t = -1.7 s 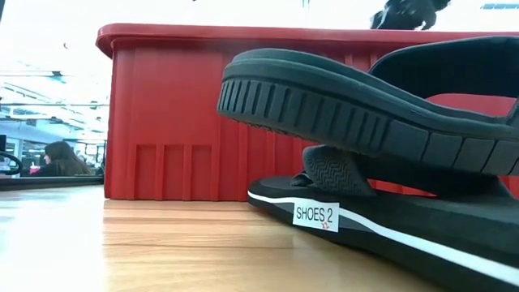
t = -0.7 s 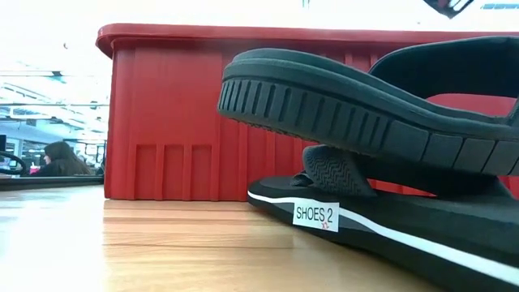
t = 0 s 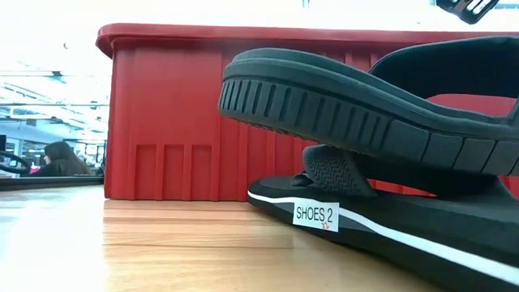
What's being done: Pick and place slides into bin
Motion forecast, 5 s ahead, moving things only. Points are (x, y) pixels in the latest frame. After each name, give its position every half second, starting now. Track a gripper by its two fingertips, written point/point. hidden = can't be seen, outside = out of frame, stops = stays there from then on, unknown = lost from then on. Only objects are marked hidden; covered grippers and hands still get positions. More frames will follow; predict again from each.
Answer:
black slide sandal: hidden hidden hidden hidden hidden hidden (47, 201) (52, 197) (55, 181) (48, 162) (47, 161)

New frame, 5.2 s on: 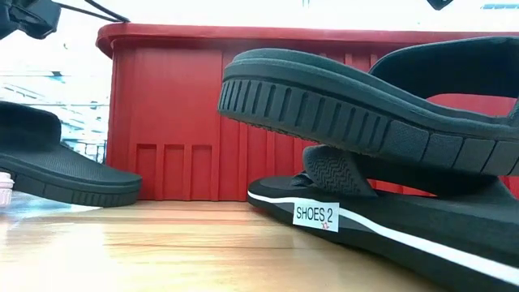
black slide sandal: (393, 109) (393, 109) (393, 109) (393, 109) (374, 104) (358, 103) (362, 96) (401, 26) hidden hidden hidden
right gripper: outside outside outside (503, 47)/(478, 114) (496, 49)/(473, 105) (487, 53)/(467, 99) (487, 53)/(470, 89) outside outside outside outside

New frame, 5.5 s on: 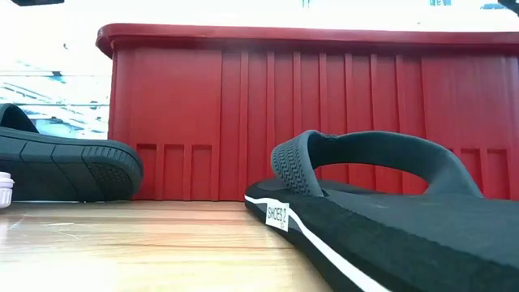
black flip-flop with white stripe: (392, 209) (392, 209) (392, 209) (392, 209) (392, 209) (392, 209) (392, 209) (393, 210) (396, 211) (400, 207) (395, 179)
left gripper: outside outside (259, 34)/(250, 84) (267, 61)/(256, 105) (278, 105)/(265, 138) (289, 119)/(277, 149) (292, 124)/(280, 154) (300, 131)/(287, 160) (316, 132)/(299, 163) (321, 130)/(311, 150) (325, 105)/(318, 118)

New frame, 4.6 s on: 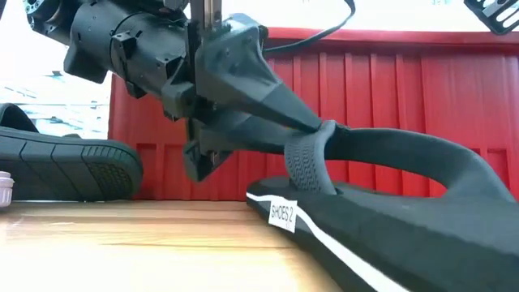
black flip-flop with white stripe: (401, 206) (393, 172) (383, 23) hidden hidden (267, 12) (260, 15) hidden hidden hidden hidden
left gripper: (321, 129)/(313, 146) (326, 99)/(319, 111) outside outside outside outside outside outside outside outside outside

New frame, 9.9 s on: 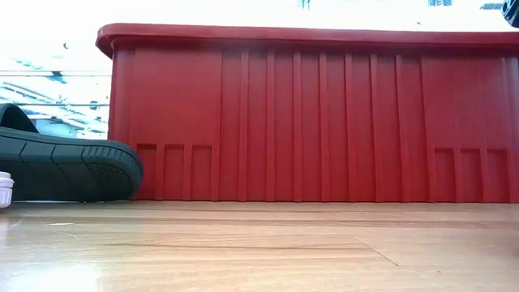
black slide sandal: hidden hidden hidden (513, 213) (508, 216) (511, 210) (514, 204) (514, 174) hidden hidden hidden

